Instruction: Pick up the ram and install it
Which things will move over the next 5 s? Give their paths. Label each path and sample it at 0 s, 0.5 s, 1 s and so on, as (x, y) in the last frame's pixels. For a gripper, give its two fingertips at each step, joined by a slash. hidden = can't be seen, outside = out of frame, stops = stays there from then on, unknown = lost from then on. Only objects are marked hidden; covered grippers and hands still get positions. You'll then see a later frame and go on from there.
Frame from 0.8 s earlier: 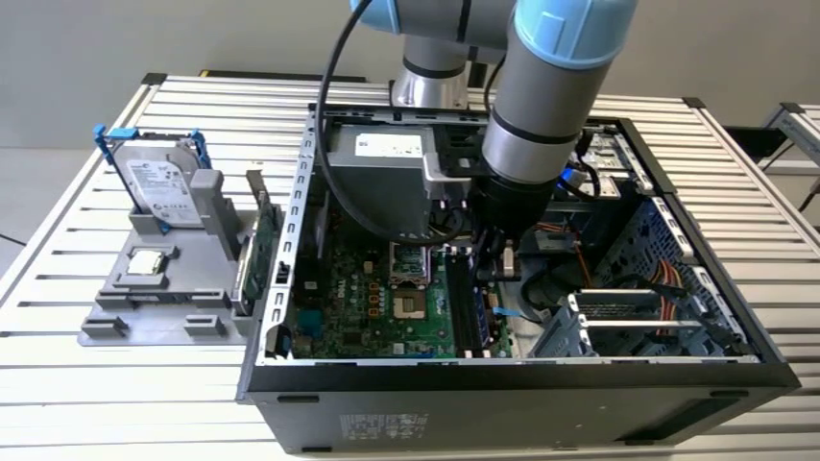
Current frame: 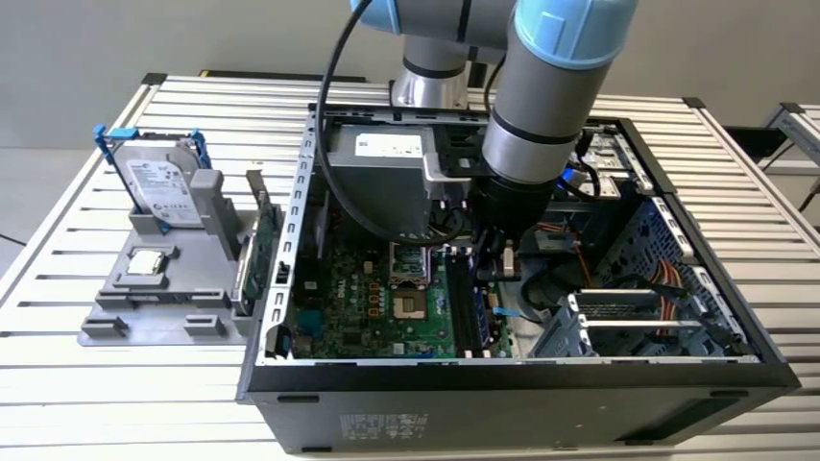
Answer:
gripper: (478, 283)/(478, 283) (478, 283)/(478, 283) (478, 284)/(478, 284) (477, 285)/(477, 285) (478, 284)/(478, 284) (479, 281)/(479, 281) (480, 278)/(480, 278) (482, 273)/(482, 273) (483, 268)/(483, 268) (485, 261)/(485, 261) (487, 257)/(487, 257)

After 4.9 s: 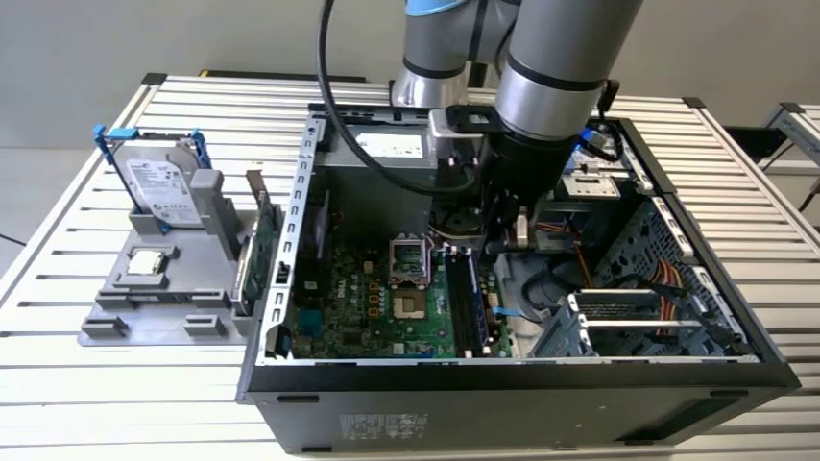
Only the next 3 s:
gripper: (486, 258)/(486, 258) (488, 254)/(488, 254) (491, 245)/(491, 245) (494, 237)/(494, 237) (498, 226)/(498, 226) stops

